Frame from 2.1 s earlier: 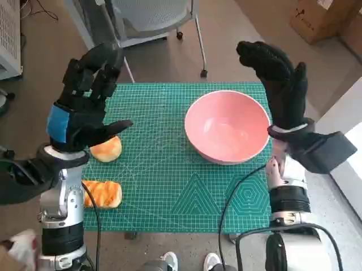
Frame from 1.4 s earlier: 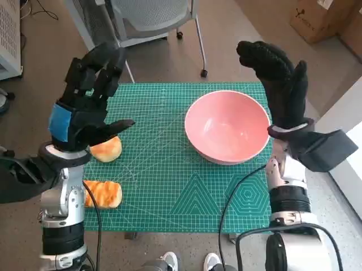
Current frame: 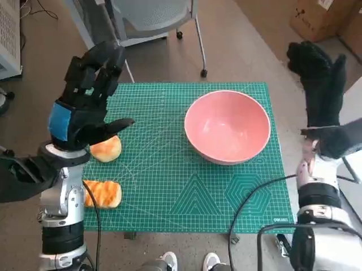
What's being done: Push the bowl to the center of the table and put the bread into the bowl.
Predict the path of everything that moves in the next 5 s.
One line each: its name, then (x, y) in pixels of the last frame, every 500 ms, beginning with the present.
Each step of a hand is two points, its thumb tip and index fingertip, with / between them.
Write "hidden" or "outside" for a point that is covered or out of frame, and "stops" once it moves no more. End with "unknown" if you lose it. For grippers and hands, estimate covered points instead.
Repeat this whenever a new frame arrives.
pink bowl: (227, 127) (227, 127) (220, 129) (208, 133) (195, 136) (190, 139) stops
left robot hand: (133, 121)/(121, 48) (134, 122)/(122, 49) (131, 124)/(119, 51) (127, 126)/(114, 54) (123, 129)/(109, 57) (122, 128)/(109, 57) (118, 129)/(104, 59) (107, 149)/(101, 77) (96, 173)/(100, 98) (91, 204)/(111, 138) (90, 216)/(116, 160)
right robot hand: (342, 56)/(292, 46) (322, 72)/(286, 72) (297, 82)/(267, 85) (275, 84)/(249, 88) (253, 86)/(231, 90) (248, 81)/(224, 86) (268, 59)/(238, 60) (280, 54)/(240, 49) (288, 53)/(237, 43) (287, 53)/(233, 43) (286, 51)/(231, 42)

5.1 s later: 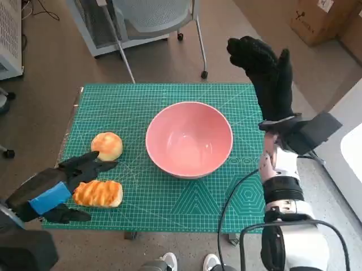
long ridged bread: (98, 193) (98, 193) (99, 193) (98, 192) (97, 191) (101, 178) (111, 145) (137, 125) (187, 124) (189, 132) (186, 146)
left robot hand: (90, 217)/(117, 164) (94, 213)/(118, 168) (98, 209)/(120, 171) (98, 207)/(119, 174) (96, 206)/(117, 176) (99, 193)/(121, 164) (109, 160)/(133, 129) (134, 141)/(160, 111) (182, 139)/(208, 115) (183, 142)/(212, 112) (181, 140)/(213, 98)
right robot hand: (286, 50)/(231, 42) (287, 51)/(232, 42) (289, 51)/(233, 41) (290, 52)/(234, 42) (290, 52)/(234, 42) (290, 53)/(235, 43) (291, 54)/(235, 43) (294, 55)/(237, 44) (299, 56)/(243, 45) (306, 58)/(250, 45) (308, 58)/(251, 44)

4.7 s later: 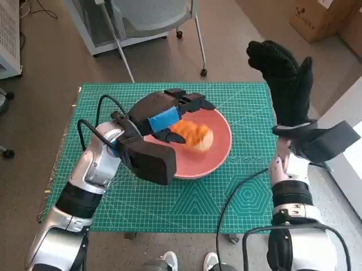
long ridged bread: (190, 134) (184, 154) (186, 152) (189, 149) stops
round bread bun: hidden hidden hidden (106, 147) (106, 147) (106, 147) (106, 147) (106, 147) hidden (107, 145) (110, 124)
left robot hand: (184, 141)/(214, 107) (179, 139)/(212, 91) (142, 145)/(167, 91) (105, 150)/(122, 90) (98, 152)/(115, 96) (98, 154)/(119, 104) (97, 155)/(122, 111) (103, 159)/(122, 124) (106, 161)/(123, 132) (106, 159)/(123, 133) (107, 138)/(128, 115)
right robot hand: (308, 58)/(251, 45) (308, 58)/(251, 43) (305, 58)/(248, 45) (302, 58)/(245, 46) (303, 56)/(245, 45) (304, 55)/(246, 43) (305, 53)/(247, 42) (313, 53)/(254, 38) (318, 54)/(259, 38) (315, 56)/(257, 41) (314, 55)/(256, 40)

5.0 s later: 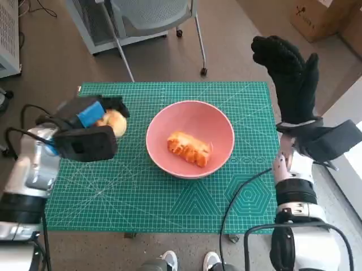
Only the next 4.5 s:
round bread bun: (110, 124) (131, 103) (160, 120) (189, 136) (198, 139) (194, 132) (193, 128) (199, 131) (199, 133) (200, 134)
left robot hand: (107, 138)/(128, 115) (130, 120)/(149, 92) (152, 132)/(179, 99) (173, 143)/(208, 107) (175, 138)/(199, 89) (164, 121)/(166, 54) (145, 108)/(131, 33) (124, 102)/(106, 30) (129, 99)/(111, 31) (132, 97)/(114, 32)
right robot hand: (314, 55)/(256, 40) (308, 56)/(250, 43) (308, 56)/(250, 43) (309, 56)/(250, 42) (308, 56)/(249, 42) (307, 55)/(248, 40) (304, 54)/(245, 38) (299, 52)/(238, 36) stops

